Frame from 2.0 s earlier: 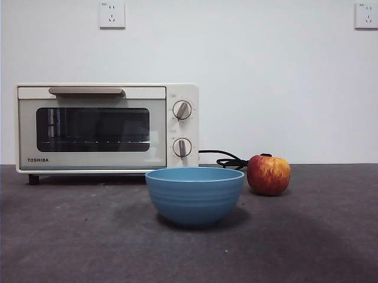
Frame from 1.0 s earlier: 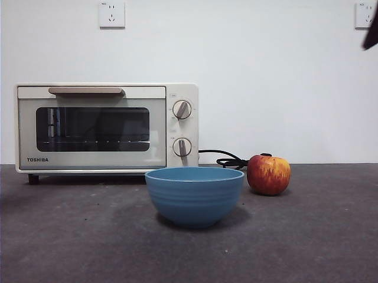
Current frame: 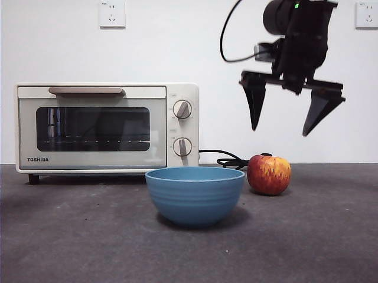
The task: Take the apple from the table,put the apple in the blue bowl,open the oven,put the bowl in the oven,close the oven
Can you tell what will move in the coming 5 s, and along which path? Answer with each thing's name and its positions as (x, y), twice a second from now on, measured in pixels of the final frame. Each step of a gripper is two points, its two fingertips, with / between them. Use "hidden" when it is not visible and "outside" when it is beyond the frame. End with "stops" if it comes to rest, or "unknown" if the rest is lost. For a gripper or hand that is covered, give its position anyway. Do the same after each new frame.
red-yellow apple: (269, 175) (269, 175) (268, 173) (272, 108) (218, 93) (200, 133) (197, 163) (197, 164) (198, 177) (196, 189) (196, 189)
right gripper: (254, 130)/(304, 136) (247, 163)/(295, 165) (243, 179)/(286, 181) (245, 119)/(291, 118) (188, 106)/(238, 106) (166, 146)/(222, 144) (164, 177)/(220, 176) (164, 178)/(219, 177) (166, 189)/(222, 187) (159, 169)/(224, 172) (184, 111)/(223, 116)

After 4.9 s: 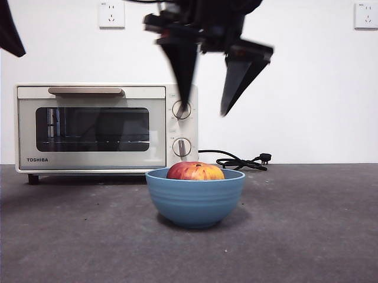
oven door with glass window: (92, 127) (92, 127) (92, 127) (91, 127) (86, 128) (85, 128) (84, 129) (83, 130) (83, 131) (82, 133) (80, 143)
left gripper: (20, 57)/(25, 54) (57, 63)/(61, 60) (77, 79)/(81, 77) (77, 89)/(81, 86) (74, 92)/(79, 91) (78, 95)/(83, 93) (75, 96)/(80, 94) (66, 96)/(71, 94) (62, 95)/(67, 93) (61, 108)/(67, 106) (54, 128)/(59, 126)

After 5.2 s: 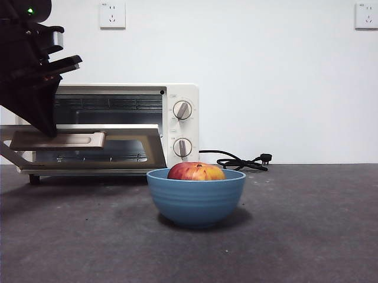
red-yellow apple: (196, 189) (196, 189) (196, 189) (196, 189) (194, 185) (150, 122) (116, 102) (117, 118) (122, 122) (123, 124) (122, 126)
blue bowl: (196, 197) (196, 197) (196, 197) (196, 197) (194, 192) (149, 128) (115, 107) (114, 122) (119, 125) (121, 128) (120, 131)
oven door with glass window: (80, 147) (78, 182) stops
left gripper: (50, 137)/(56, 135) (40, 136)/(46, 133) outside outside outside outside outside outside outside outside outside
right gripper: outside outside (311, 130)/(317, 136) (238, 156)/(269, 167) (230, 178)/(245, 184) (188, 126)/(192, 129) (149, 106)/(152, 109) (145, 119)/(148, 121) (149, 122)/(152, 124) (148, 121)/(156, 123) (144, 119)/(160, 123)

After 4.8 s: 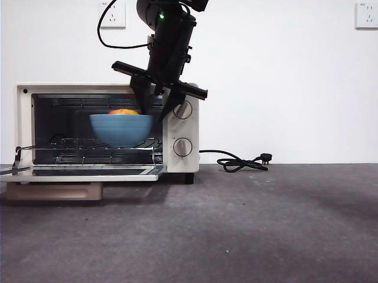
oven door with glass window: (78, 182) (78, 182) (78, 182) (78, 182) (78, 182) (78, 182) (78, 182) (78, 182) (78, 182) (78, 180) (80, 158)
right gripper: (146, 120)/(159, 122) (141, 119)/(162, 124) (143, 105)/(166, 111) (149, 49)/(169, 53) outside outside (370, 21)/(374, 25) (348, 14)/(352, 19) (327, 17)/(331, 23) (322, 22)/(326, 28) (321, 24)/(325, 29)

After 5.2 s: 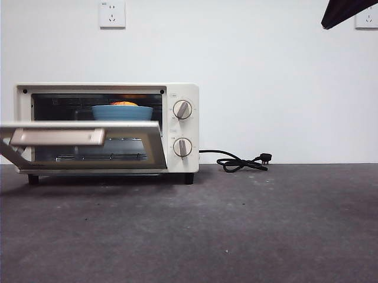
blue bowl: (122, 121) (127, 121) (130, 124) stops
oven door with glass window: (80, 145) (86, 127) (92, 127) stops
left gripper: outside (7, 90)/(9, 87) (44, 74)/(46, 71) (112, 51)/(116, 47) (135, 22)/(141, 19) outside outside outside outside outside outside

